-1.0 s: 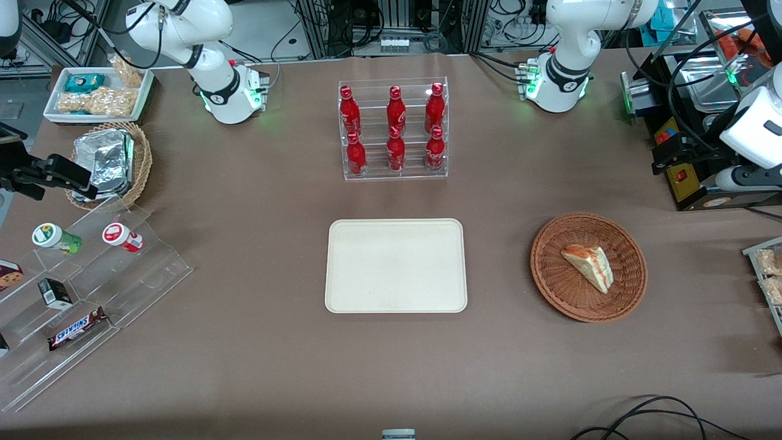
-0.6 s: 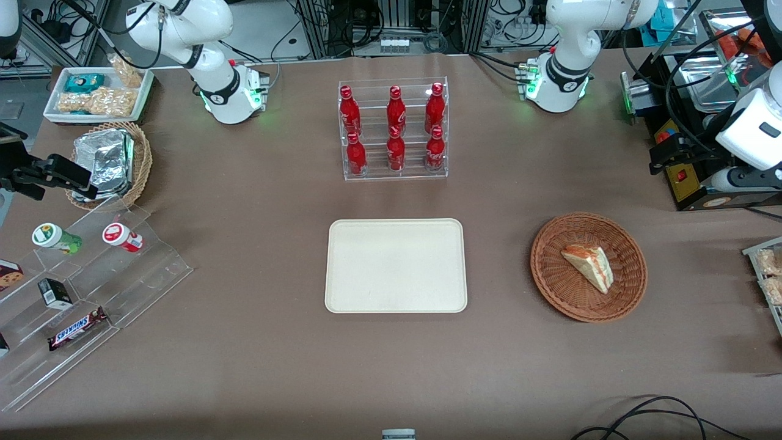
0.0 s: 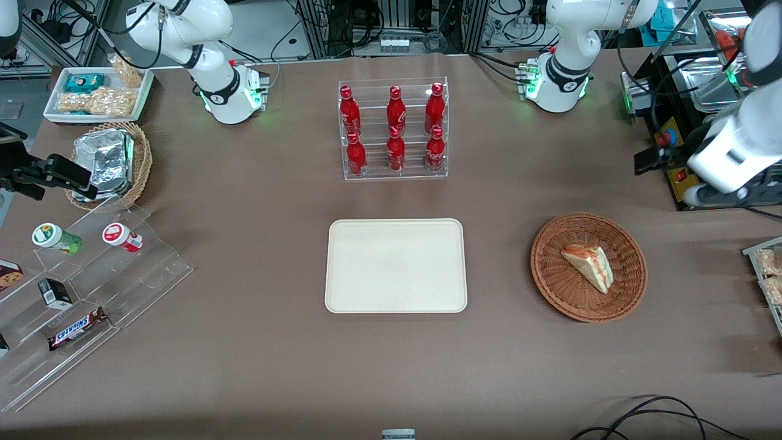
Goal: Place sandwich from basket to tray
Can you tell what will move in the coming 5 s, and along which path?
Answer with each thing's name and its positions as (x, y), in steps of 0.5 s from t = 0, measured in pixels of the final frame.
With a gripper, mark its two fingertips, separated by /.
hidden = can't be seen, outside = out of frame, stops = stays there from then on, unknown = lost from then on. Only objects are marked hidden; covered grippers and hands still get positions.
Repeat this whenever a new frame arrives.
triangular sandwich: (590, 266) (590, 266) (590, 266) (590, 266) (589, 265) (554, 261) (458, 262) (404, 265) (400, 271) stops
gripper: (639, 170)/(688, 168) (601, 220)/(641, 218) (592, 256)/(619, 235) (587, 268)/(603, 241) (593, 258)/(600, 248) (555, 254)/(559, 251) (451, 252)/(456, 250) (398, 248)/(403, 247) (402, 258)/(407, 257) (390, 254)/(418, 249) (443, 221)/(483, 207)

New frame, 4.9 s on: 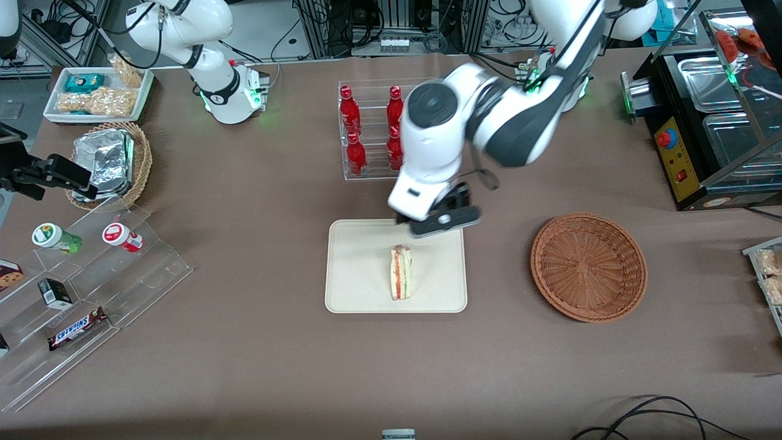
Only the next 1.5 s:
gripper: (416, 226)/(455, 216) (509, 235)/(548, 219) (581, 203)/(626, 194) (614, 177)/(662, 175)

